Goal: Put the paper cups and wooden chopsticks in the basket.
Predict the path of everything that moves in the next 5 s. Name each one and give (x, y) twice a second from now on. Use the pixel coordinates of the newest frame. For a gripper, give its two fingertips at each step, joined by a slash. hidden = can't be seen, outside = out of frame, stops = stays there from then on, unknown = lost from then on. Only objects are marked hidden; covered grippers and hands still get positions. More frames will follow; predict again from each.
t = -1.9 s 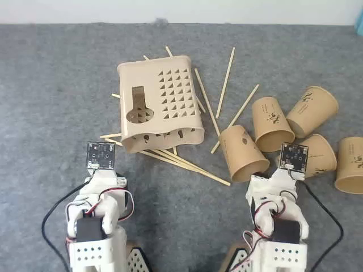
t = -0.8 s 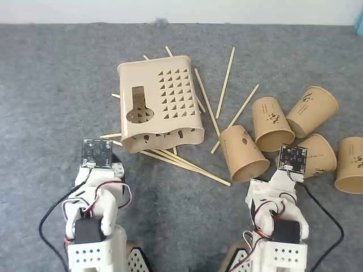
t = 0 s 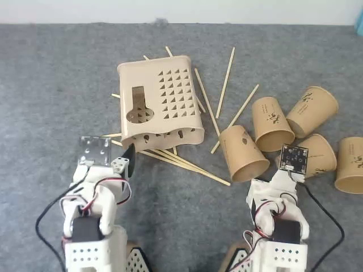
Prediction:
beige plastic basket: (160, 104) (161, 101) (161, 93) (163, 80) (129, 79) (67, 95) (67, 94) (69, 93) (72, 96) (60, 100) (50, 107)
wooden chopstick: hidden hidden hidden hidden (156, 93) (142, 104) stops
wooden chopstick: (156, 107) (156, 107) (156, 107) (156, 107) (154, 117) (152, 124) (152, 123) (152, 123) (152, 123) (150, 125) (150, 126)
wooden chopstick: (148, 133) (148, 131) (148, 129) (149, 128) (150, 134) (150, 139) stops
left gripper: (101, 147)/(133, 144) (109, 131)/(136, 129) (115, 118)/(132, 115) (113, 98)/(121, 94) (93, 82)/(101, 78) (67, 81)/(74, 77) (65, 78)/(72, 72) (77, 82)/(84, 75) (89, 94)/(97, 91) (73, 110)/(81, 110) (62, 125)/(71, 129)

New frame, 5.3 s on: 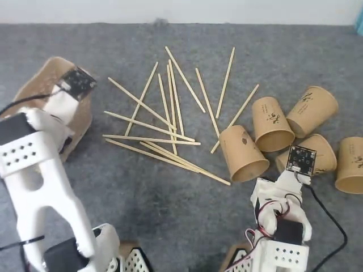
beige plastic basket: (45, 112) (43, 114) (41, 114) (42, 113) (44, 113) (51, 107) (57, 102) (63, 99) (68, 103) stops
wooden chopstick: (150, 126) (150, 126) (150, 126) (150, 126) (150, 126) (150, 126) (151, 125) (154, 123) (157, 123) stops
left gripper: (59, 135)/(69, 141) (49, 128)/(69, 135) (26, 120)/(48, 129) (0, 117)/(17, 127) (7, 119)/(23, 130) (6, 99)/(17, 107) (12, 93)/(23, 99) (24, 94)/(36, 98) (37, 97)/(49, 102) (16, 82)/(32, 89) (69, 67)/(94, 71)

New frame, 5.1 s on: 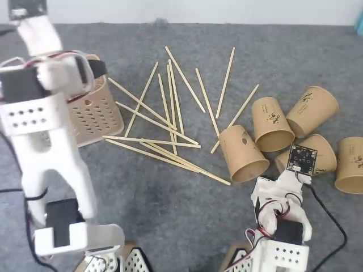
beige plastic basket: (67, 104) (67, 104) (65, 107) (59, 112) (53, 113) (47, 113) stops
brown paper cup: (243, 154) (243, 154) (243, 154) (243, 154) (243, 154) (243, 154) (243, 154) (243, 154) (240, 153) (236, 149) (233, 146)
left gripper: (79, 63)/(106, 67) (93, 71)/(118, 75) (96, 88)/(110, 92) (88, 97)/(102, 100) (71, 98)/(92, 99) (54, 100)/(83, 97) (59, 147)/(86, 143) (59, 163)/(80, 155) (62, 165)/(80, 154) (64, 163)/(81, 153) (66, 162)/(83, 152)
right gripper: (265, 176)/(276, 178) (265, 176)/(276, 178) (265, 176)/(276, 178) (265, 176)/(276, 178) (265, 176)/(276, 178) (265, 176)/(276, 178) (276, 171)/(287, 171) (275, 165)/(292, 159) (255, 164)/(274, 154) (250, 161)/(261, 156) (247, 158)/(255, 155)

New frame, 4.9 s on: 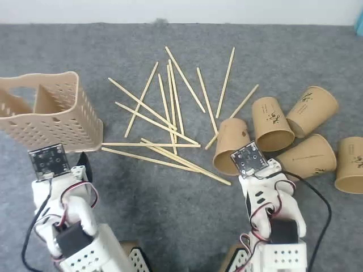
brown paper cup: (233, 147) (199, 134) (140, 118) (110, 110) (81, 102) (52, 95) stops
left gripper: (66, 162)/(83, 152) (66, 165)/(85, 154) (67, 169)/(88, 159) (67, 168)/(88, 158) stops
right gripper: (247, 160)/(255, 156) (215, 136)/(223, 132) (162, 103)/(169, 96) (128, 94)/(135, 87) (94, 84)/(100, 79) (61, 75)/(66, 70) (83, 64)/(109, 56) (180, 87)/(208, 80) (280, 113)/(307, 110) (326, 131)/(347, 126) (338, 132)/(354, 128)

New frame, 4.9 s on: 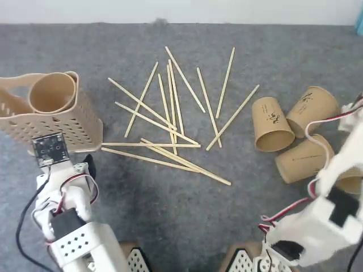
brown paper cup: (307, 159) (289, 161) (271, 164) (263, 165) (266, 166) (265, 166) (269, 177) (282, 200) (289, 201) (291, 201) (291, 200)
wooden chopstick: (157, 123) (157, 123) (157, 123) (157, 123) (157, 123) (157, 123) (157, 123) (157, 123) (157, 123) (175, 118) (197, 111)
wooden chopstick: (151, 145) (151, 145) (151, 145) (151, 145) (151, 145) (151, 145) (151, 145) (151, 145) (151, 145) (153, 139) (156, 132)
wooden chopstick: (150, 160) (150, 160) (150, 160) (150, 160) (150, 160) (150, 160) (150, 160) (150, 160) (150, 160) (150, 165) (149, 171)
wooden chopstick: (167, 114) (167, 114) (167, 114) (167, 114) (167, 114) (167, 114) (167, 114) (167, 114) (167, 114) (164, 124) (159, 137)
wooden chopstick: (172, 104) (172, 104) (172, 104) (172, 104) (172, 104) (172, 104) (172, 104) (172, 104) (172, 104) (176, 104) (180, 104)
wooden chopstick: (176, 98) (176, 98) (176, 98) (176, 98) (176, 98) (176, 98) (176, 98) (176, 98) (176, 98) (180, 98) (184, 97)
left gripper: (68, 167)/(90, 155) (68, 167)/(86, 159) (67, 168)/(82, 163) (67, 169)/(79, 165) (67, 169)/(79, 165) (67, 169)/(79, 165) (76, 167)/(90, 165) (120, 142)/(130, 158) (156, 128)/(165, 158) (166, 128)/(173, 153) (170, 131)/(175, 147)
right gripper: (344, 130)/(360, 127) (316, 138)/(329, 133) (288, 145)/(299, 140) (275, 152)/(285, 148) (279, 156)/(288, 153) (278, 158)/(287, 155) (285, 164)/(294, 163) (296, 193)/(305, 192) (302, 194)/(311, 192) (304, 193)/(313, 192) (305, 192)/(314, 191)

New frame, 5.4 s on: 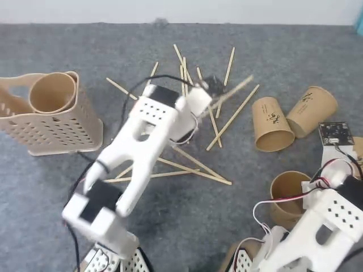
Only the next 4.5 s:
brown paper cup: (292, 199) (290, 201) (288, 202) (288, 202) (288, 202) (290, 201) (290, 201) (290, 201) (257, 158) (224, 116)
wooden chopstick: (214, 105) (204, 114) (201, 122) (208, 130) (212, 134) stops
wooden chopstick: (158, 126) (160, 124) (161, 125) (162, 127) (163, 129) (142, 113) stops
left gripper: (173, 134)/(177, 142) (166, 127)/(171, 135) (160, 126)/(166, 136) (156, 132)/(162, 146) (155, 138)/(160, 148) (159, 141)/(163, 147) (111, 118)/(117, 122) (14, 105)/(23, 108) (7, 105)/(13, 108) (1, 104)/(4, 108)
right gripper: (306, 192)/(315, 190) (303, 194)/(312, 193) (302, 195)/(311, 194) (302, 195)/(311, 194) (302, 195)/(311, 194) (303, 194)/(312, 193) (303, 194)/(312, 193) (303, 194)/(312, 193) (273, 154)/(283, 152) (244, 113)/(253, 111)

